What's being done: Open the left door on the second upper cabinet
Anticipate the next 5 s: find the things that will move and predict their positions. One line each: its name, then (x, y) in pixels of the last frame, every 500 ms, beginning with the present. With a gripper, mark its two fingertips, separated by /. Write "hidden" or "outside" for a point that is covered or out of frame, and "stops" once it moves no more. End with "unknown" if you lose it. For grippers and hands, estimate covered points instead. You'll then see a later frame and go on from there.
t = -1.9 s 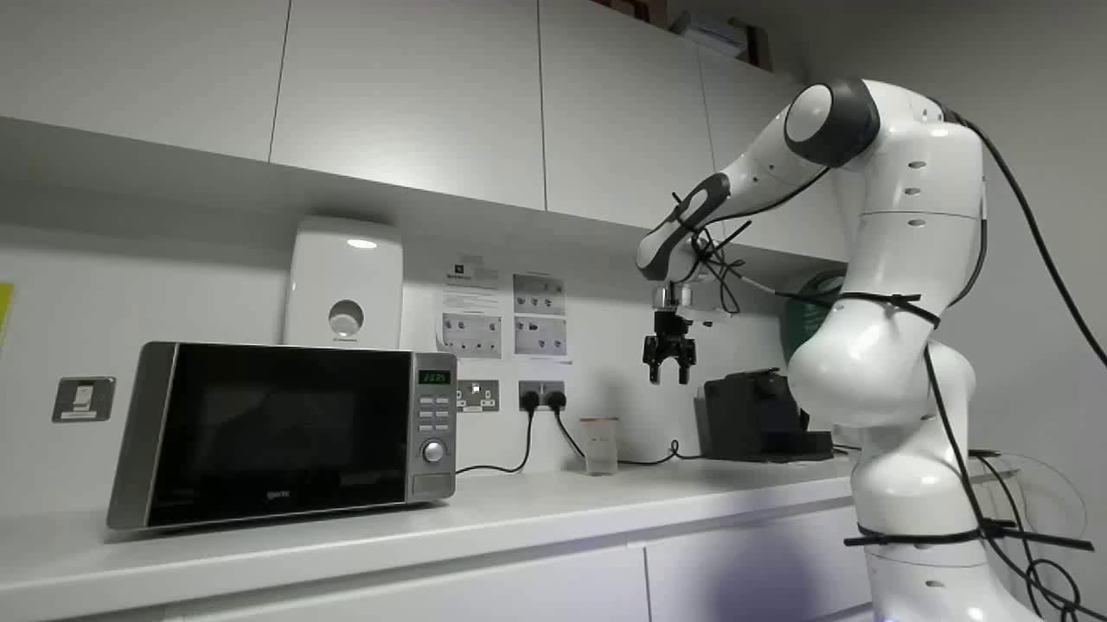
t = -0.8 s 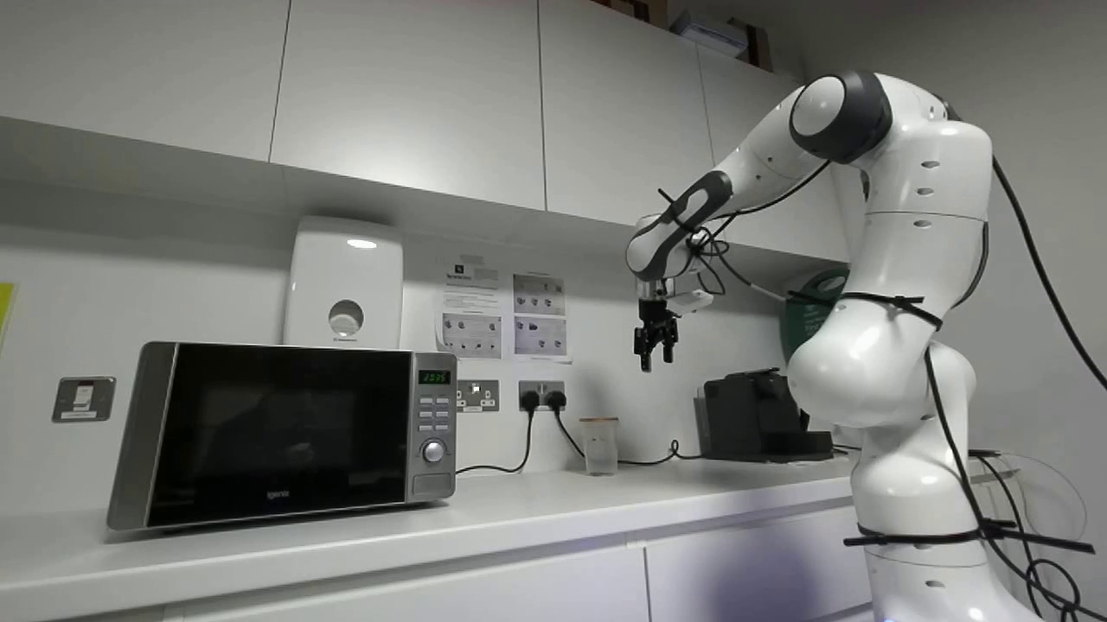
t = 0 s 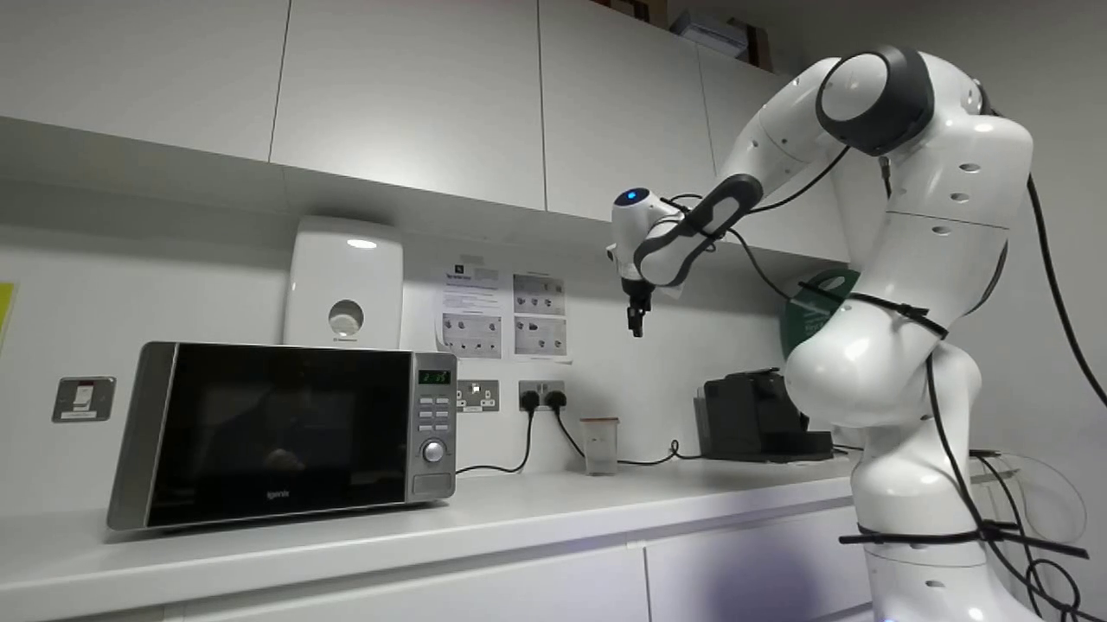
gripper: (645, 310)/(637, 335) (654, 302)/(650, 333) (662, 281)/(660, 316) (664, 264)/(658, 299) (629, 255)/(626, 288) (602, 230)/(596, 264) (603, 231)/(598, 265) (584, 210)/(581, 242) (546, 217)/(549, 249) (542, 208)/(540, 239) (550, 203)/(545, 232)

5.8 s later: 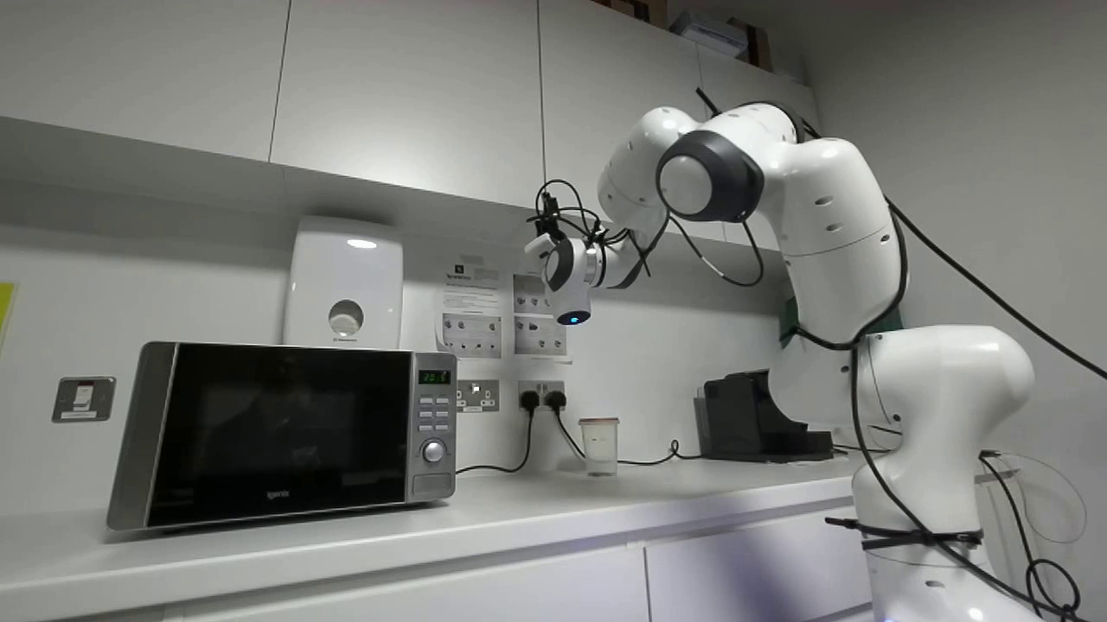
gripper: (543, 196)/(537, 222) (538, 186)/(533, 212) (540, 182)/(535, 208) (541, 180)/(535, 206) (546, 170)/(539, 197) (553, 152)/(545, 179) (553, 120)/(547, 148) (556, 120)/(551, 148) (556, 124)/(549, 153) (564, 129)/(559, 158) (570, 111)/(565, 139)

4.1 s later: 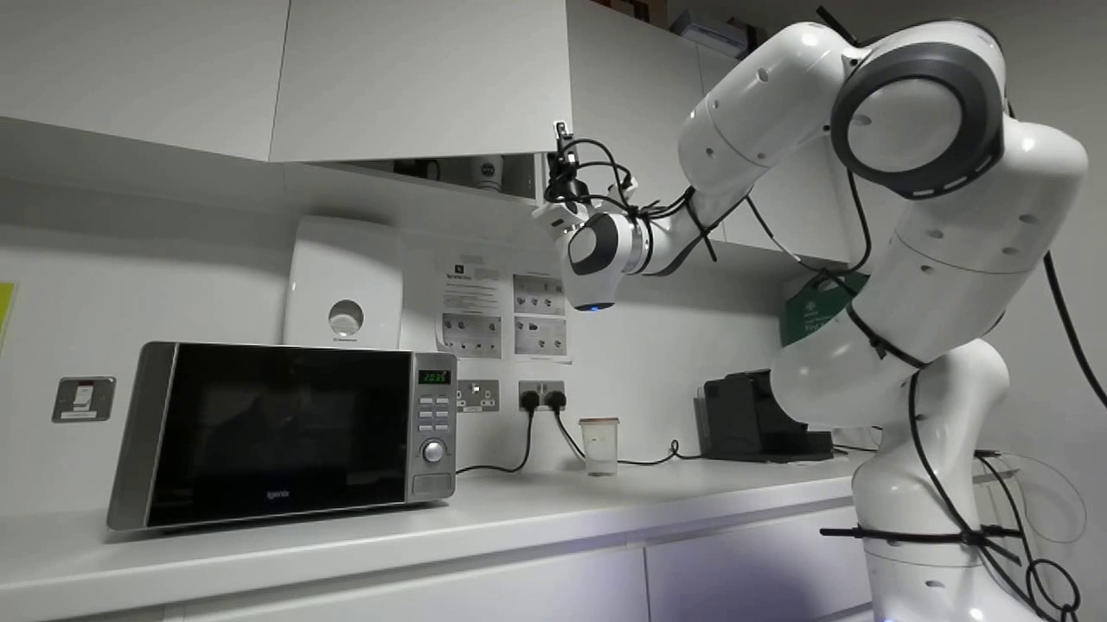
white cabinet door: (424, 76) (424, 75) (424, 73) (419, 68) (411, 61) (393, 52) (371, 46) (339, 41) (321, 39) (311, 38) (308, 37)
gripper: (557, 124)/(551, 154) (566, 127)/(560, 156) (570, 102)/(566, 130) (569, 67)/(564, 95) (477, 72)/(472, 105) (423, 77)/(418, 109) (410, 62)/(404, 90) (391, 48)/(383, 73) (378, 40)/(369, 64) (426, 75)/(421, 99) (412, 24)/(405, 54)

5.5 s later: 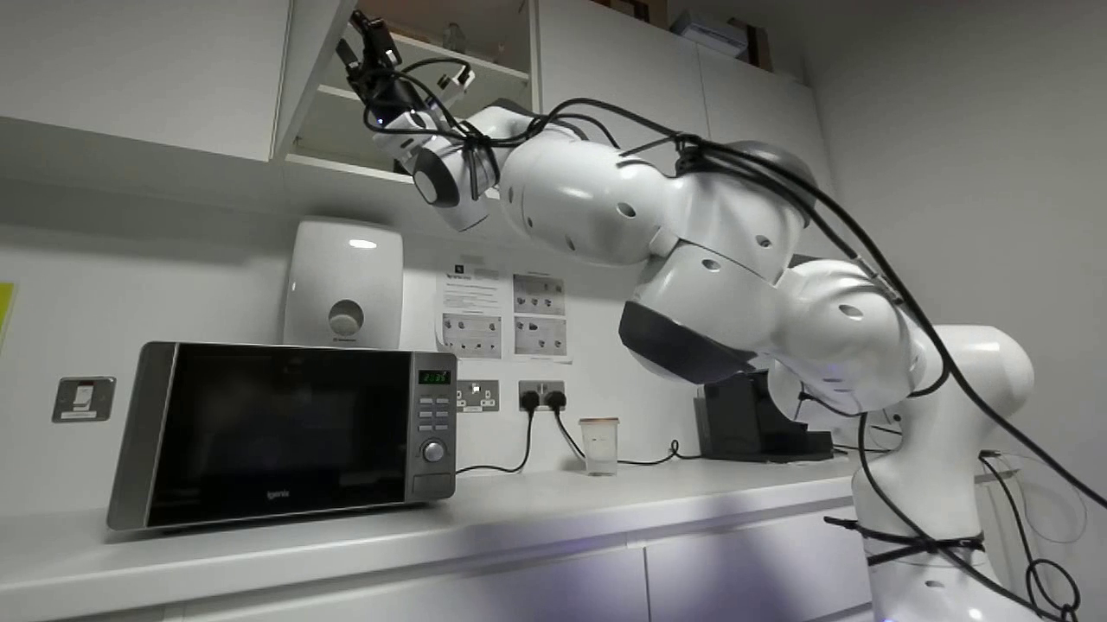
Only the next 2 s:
white cabinet door: (304, 36) (272, 37) (245, 38) (257, 38) (273, 38)
gripper: (344, 5)/(337, 41) outside/(282, 37) (398, 46)/(386, 81) (505, 113)/(486, 144) (537, 155)/(515, 187)

